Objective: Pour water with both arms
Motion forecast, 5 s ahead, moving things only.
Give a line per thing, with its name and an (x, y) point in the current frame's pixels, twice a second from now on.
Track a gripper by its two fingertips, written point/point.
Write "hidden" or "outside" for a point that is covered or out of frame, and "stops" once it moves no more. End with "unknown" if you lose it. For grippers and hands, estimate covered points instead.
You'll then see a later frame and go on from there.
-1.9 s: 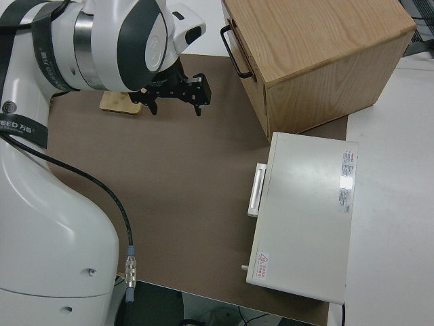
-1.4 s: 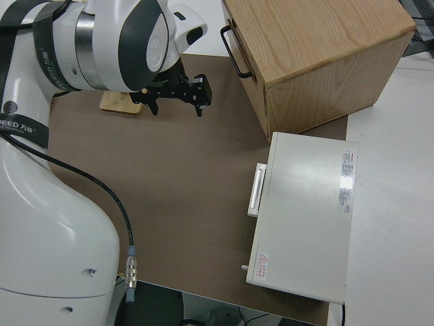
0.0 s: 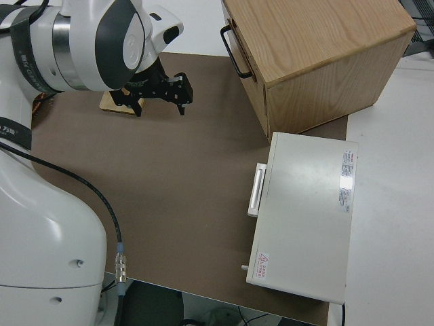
pink mug: hidden (121, 66) (121, 66) (121, 66) (121, 66) (121, 66) (121, 66) (121, 66) (124, 65) (130, 63) (137, 71)
robot's right gripper: (182, 112)/(143, 113) (159, 110)/(122, 113) (144, 108)/(109, 111) (136, 100)/(105, 104) (134, 86)/(106, 90) (134, 75)/(107, 81) (135, 70)/(116, 76) (126, 67)/(123, 68) (128, 65)/(126, 66) (133, 64)/(131, 65) (145, 58)/(143, 59)

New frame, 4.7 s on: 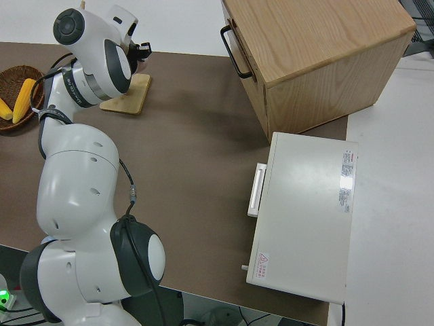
pink mug: (132, 62) (141, 79) (150, 96) (150, 112) (116, 125) (81, 137) (62, 147) (59, 153) stops
robot's right gripper: (139, 60)/(137, 61) (150, 57)/(147, 58) (168, 70)/(166, 71) (170, 106)/(168, 106) (125, 137)/(123, 137) (83, 150)/(81, 150) (70, 156)/(68, 156) (68, 159)/(66, 158) (72, 156)/(56, 147) (68, 144)/(46, 131) (79, 132)/(55, 118)

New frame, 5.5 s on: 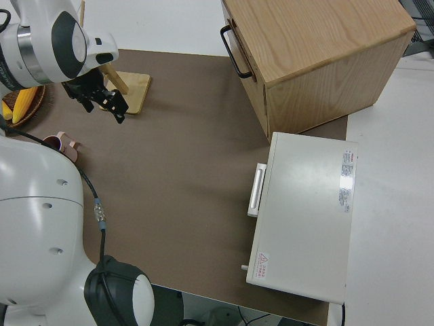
robot's left gripper: (0, 158)/outside (11, 162)/outside (26, 167)/(14, 163) (33, 171)/(21, 167) (30, 173)/(18, 168) (33, 173)/(21, 168) (33, 174)/(21, 169) (32, 175)/(20, 170) (31, 174)/(19, 169) (27, 173)/(14, 167) (26, 173)/(14, 168)
robot's right gripper: (131, 118)/(102, 109) (182, 116)/(147, 110) (205, 119)/(168, 117) (212, 120)/(174, 118) (206, 119)/(168, 117) (198, 118)/(160, 116) stops

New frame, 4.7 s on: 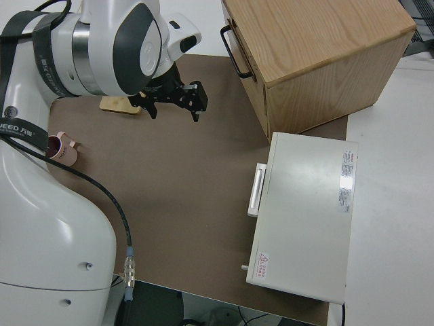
robot's left gripper: (26, 173)/(14, 167) (26, 173)/(14, 168) (29, 169)/(17, 164) (29, 169)/(16, 165) (12, 152)/outside outside outside outside outside outside outside

